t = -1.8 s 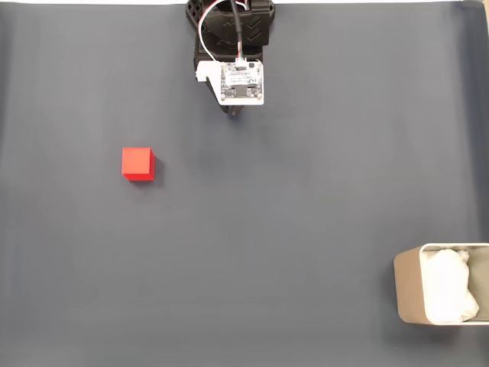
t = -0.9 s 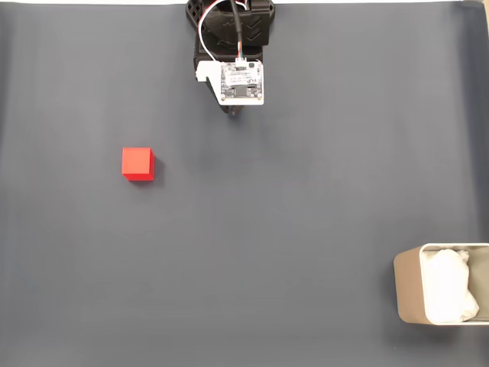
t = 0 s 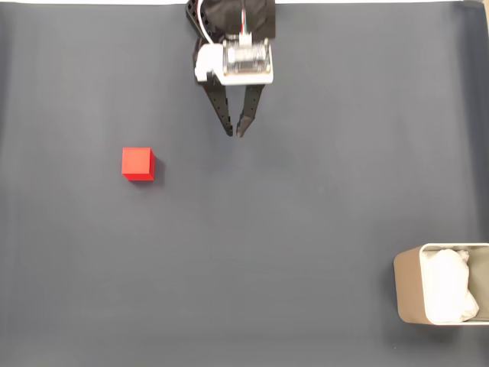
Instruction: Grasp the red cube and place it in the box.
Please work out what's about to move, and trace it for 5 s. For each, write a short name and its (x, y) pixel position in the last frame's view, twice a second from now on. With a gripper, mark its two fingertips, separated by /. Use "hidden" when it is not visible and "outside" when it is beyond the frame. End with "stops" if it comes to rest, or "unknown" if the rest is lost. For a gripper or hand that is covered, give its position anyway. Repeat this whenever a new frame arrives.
black robot gripper: (231, 135)/(239, 137) (211, 120)/(221, 123) (151, 113)/(160, 119) (121, 114)/(131, 123) (112, 125)/(138, 141) (107, 139)/(151, 162) (105, 148)/(161, 177) (108, 152)/(167, 181) (112, 156)/(173, 186) (117, 160)/(177, 189) (124, 159)/(187, 187)

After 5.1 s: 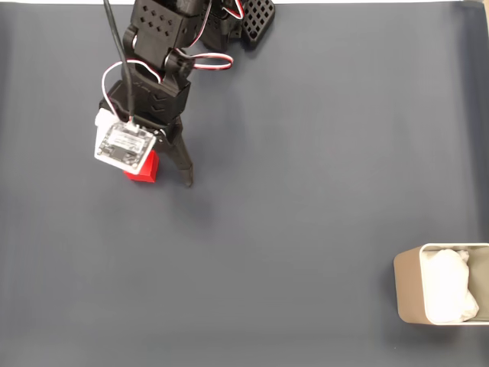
red cube: (141, 164) (144, 165) (143, 164) (150, 172) (164, 186) (191, 201) (281, 215) (361, 226) (414, 242) (445, 257) (462, 273)
black robot gripper: (125, 159)/(189, 186) (128, 158)/(181, 184) (127, 160)/(165, 180) (134, 170)/(168, 186) (146, 186)/(182, 198) (173, 204)/(211, 211) (262, 224)/(303, 219) (341, 240)/(383, 225) (393, 258)/(434, 237) (425, 274)/(464, 250) (443, 291)/(480, 265)

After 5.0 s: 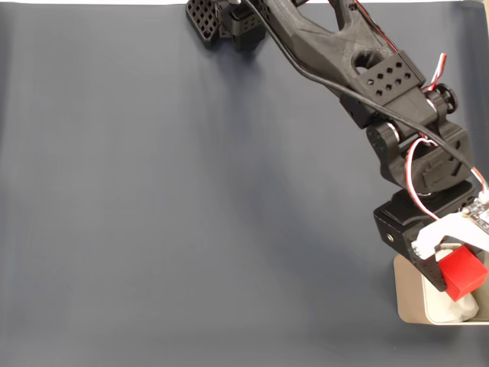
red cube: (462, 273) (465, 275) (471, 277) (474, 279) (473, 279) (446, 278) (438, 284) (433, 287) stops
black robot gripper: (443, 291)/(480, 265) (446, 293)/(483, 268) (452, 294)/(487, 268) (455, 297)/(487, 271) (455, 297)/(487, 270) (461, 300)/(487, 248) (464, 303)/(487, 248) (452, 310)/(472, 266) (417, 322)/(431, 309) (308, 286)/(318, 285) (233, 198)/(242, 200)

